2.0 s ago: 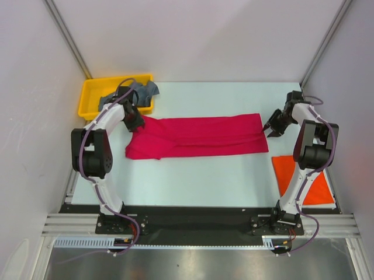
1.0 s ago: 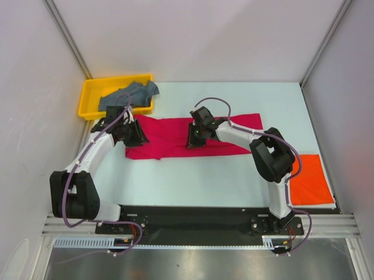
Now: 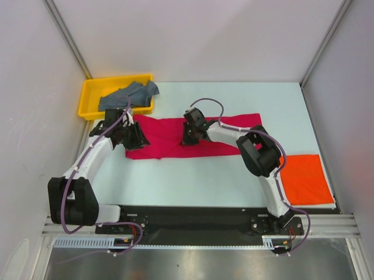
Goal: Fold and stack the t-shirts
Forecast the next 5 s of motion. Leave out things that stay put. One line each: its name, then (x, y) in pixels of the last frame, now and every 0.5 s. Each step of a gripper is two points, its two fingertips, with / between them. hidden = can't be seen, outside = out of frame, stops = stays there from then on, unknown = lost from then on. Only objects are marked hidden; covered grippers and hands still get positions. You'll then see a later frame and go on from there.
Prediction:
robot's left gripper: (143, 146)/(149, 144) (143, 147)/(149, 145) (139, 148)/(145, 145) (136, 152)/(141, 149) (132, 150)/(137, 147) (130, 150)/(133, 148) (130, 148)/(134, 145) (133, 147)/(133, 147) (133, 146)/(133, 146) (133, 145)/(133, 145) (138, 128)/(138, 128)
robot's right gripper: (182, 144)/(182, 144) (189, 133)/(189, 133) (175, 147)/(182, 150) (166, 147)/(169, 149) (165, 150)/(169, 153) (165, 155)/(171, 157) (161, 153)/(166, 155) (160, 157)/(165, 158) (160, 157)/(164, 158) (163, 157)/(163, 157) (172, 132)/(172, 132)

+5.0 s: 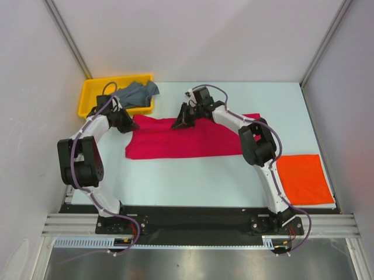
robot's left gripper: (139, 127)/(139, 127) (140, 121)/(140, 121) (140, 129)/(140, 129) (137, 140)/(137, 140) (132, 135)/(138, 130) (140, 136)/(145, 132) (143, 137)/(146, 133) (144, 133)/(145, 133) (142, 137)/(144, 135) (142, 128)/(146, 126) (152, 142)/(154, 140)
robot's right gripper: (172, 129)/(172, 129) (174, 127)/(174, 127) (174, 134)/(174, 134) (174, 144)/(174, 145) (177, 133)/(183, 136) (177, 133)/(181, 135) (175, 132)/(178, 134) (176, 131)/(176, 131) (181, 131)/(181, 131) (179, 130)/(182, 132) (173, 134)/(175, 135)

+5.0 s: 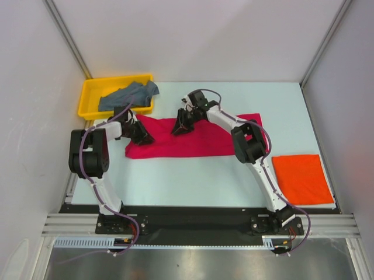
robot's left gripper: (152, 142)/(154, 140) (152, 143)/(154, 141) (152, 144)/(154, 142) (151, 144)/(154, 142) (151, 144)/(154, 142) (138, 139)/(145, 135) (129, 146)/(136, 139) (128, 161)/(133, 150) (129, 162)/(134, 152) (130, 158)/(133, 152) (132, 152)/(132, 152)
robot's right gripper: (173, 134)/(175, 135) (174, 135)/(177, 136) (170, 137)/(172, 138) (178, 131)/(181, 131) (168, 138)/(170, 139) (185, 129)/(190, 131) (229, 119)/(239, 125) (257, 149)/(265, 158) (261, 147)/(266, 155) (262, 150)/(264, 154) (260, 156)/(260, 156)

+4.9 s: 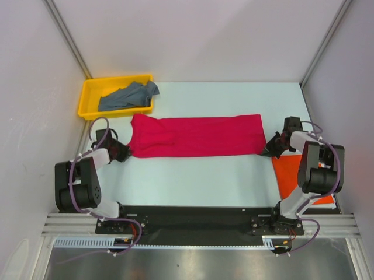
crimson t-shirt: (196, 137) (196, 143) (202, 149) (210, 148) (213, 143) (214, 141) (216, 145) stops
robot's left gripper: (132, 152)/(132, 152) (131, 147)/(131, 147) (150, 139)/(150, 139) (181, 117)/(181, 117) (179, 101)/(179, 101) (166, 98)/(174, 95) (170, 92)/(179, 91) (198, 181)/(205, 180) (216, 195)/(221, 192) (219, 201)/(224, 197) (225, 203)/(225, 203)
robot's right gripper: (261, 154)/(261, 154) (249, 177)/(249, 177) (245, 192)/(245, 192) (245, 193)/(245, 193) (236, 195)/(236, 195) (223, 198)/(226, 199) (227, 172)/(239, 177) (242, 158)/(254, 165) (244, 158)/(256, 166) stops

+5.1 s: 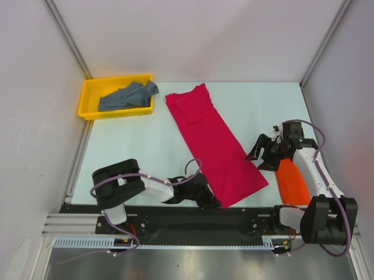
crimson t-shirt: (215, 146) (205, 151) (202, 153) (202, 153) (202, 153) (202, 153) (203, 151) (204, 147) stops
robot's left gripper: (222, 204)/(222, 204) (189, 209)/(189, 209) (173, 212)/(184, 204) (167, 148)/(176, 142) (167, 115)/(174, 111) (167, 115)/(175, 112) (162, 118)/(169, 115) (164, 131)/(172, 128) (170, 177)/(178, 175) (172, 199)/(180, 196) (176, 198)/(182, 196)
robot's right gripper: (246, 159)/(258, 167) (232, 167)/(244, 173) (222, 144)/(233, 149) (214, 111)/(223, 115) (212, 100)/(217, 103) (210, 95)/(213, 97) (212, 94)/(212, 94) (228, 84)/(236, 91) (222, 132)/(235, 138) (229, 195)/(238, 198) (230, 196)/(238, 199)

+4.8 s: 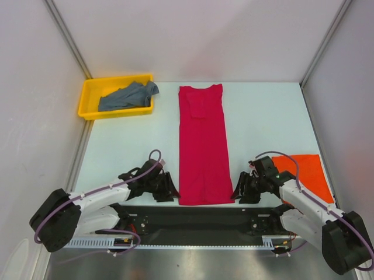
crimson t-shirt: (204, 146) (204, 146) (204, 145) (203, 137) (202, 127) (202, 124) stops
robot's left gripper: (174, 199)/(180, 196) (179, 198)/(184, 196) (181, 198)/(181, 198) (185, 164)/(185, 164) (182, 136)/(182, 136) (180, 128)/(180, 128) (181, 127)/(182, 127) (168, 118)/(176, 116) (178, 140)/(184, 138) (179, 144)/(186, 142) (177, 145)/(183, 143)
robot's right gripper: (231, 198)/(239, 202) (228, 194)/(235, 198) (230, 197)/(230, 197) (226, 162)/(226, 162) (222, 134)/(222, 134) (224, 128)/(224, 128) (223, 128)/(223, 128) (231, 112)/(236, 117) (220, 140)/(224, 143) (226, 147)/(230, 150) (225, 150)/(229, 153)

